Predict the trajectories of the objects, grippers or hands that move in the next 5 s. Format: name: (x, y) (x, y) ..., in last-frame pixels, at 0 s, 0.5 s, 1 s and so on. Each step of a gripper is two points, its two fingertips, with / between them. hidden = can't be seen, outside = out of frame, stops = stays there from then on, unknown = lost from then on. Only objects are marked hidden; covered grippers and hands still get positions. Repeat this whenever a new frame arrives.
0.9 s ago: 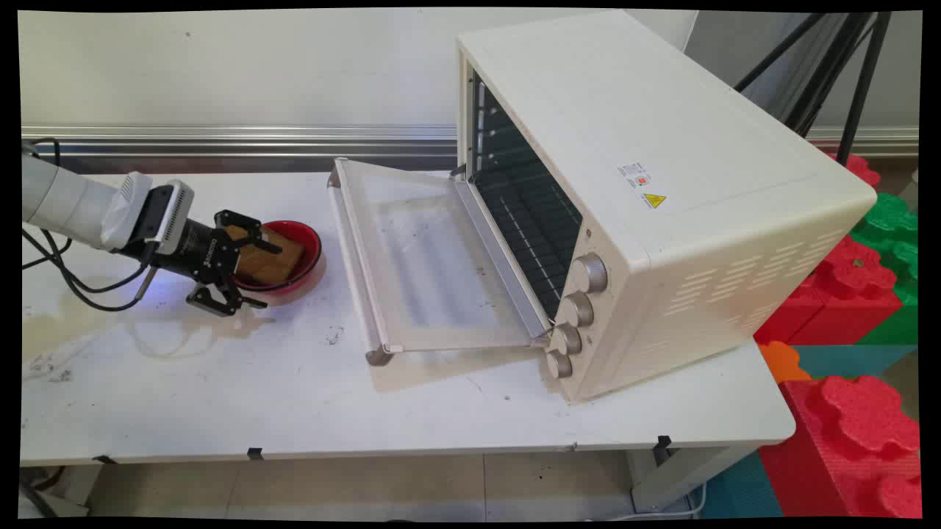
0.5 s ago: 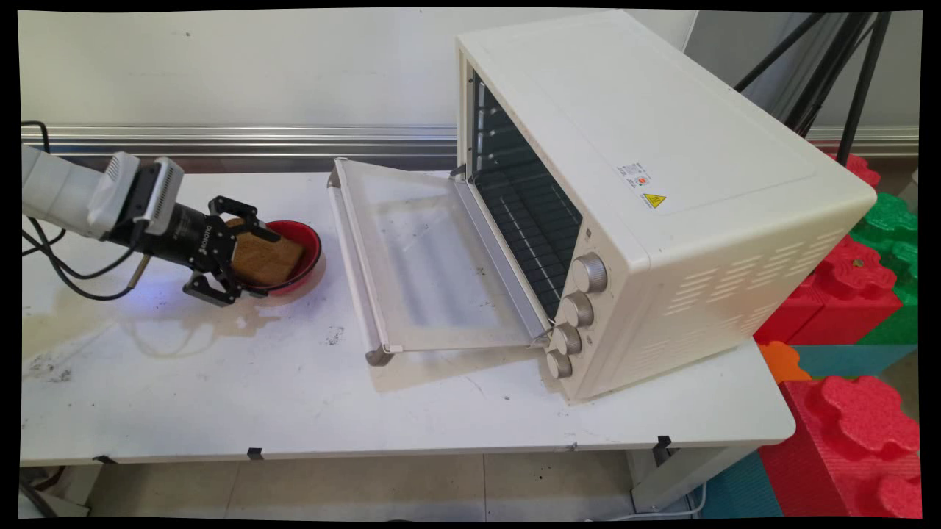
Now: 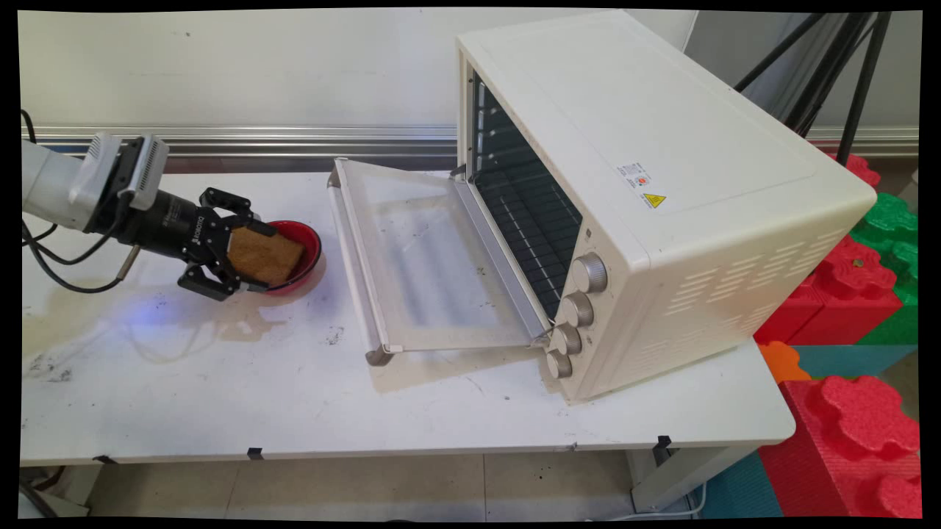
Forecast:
glass oven door with handle: (428, 257) (428, 257) (428, 257) (428, 257) (428, 257) (428, 257) (428, 257) (428, 256) (432, 249) (441, 238) (451, 226)
black robot gripper: (275, 232)/(268, 287) (276, 228)/(272, 281) (290, 230)/(287, 282) (307, 236)/(309, 285) (322, 245)/(325, 283) (332, 256)/(334, 277) (342, 265)/(342, 271) (346, 256)/(346, 264) (351, 242)/(351, 249) (364, 221)/(364, 228) (384, 198)/(384, 206)

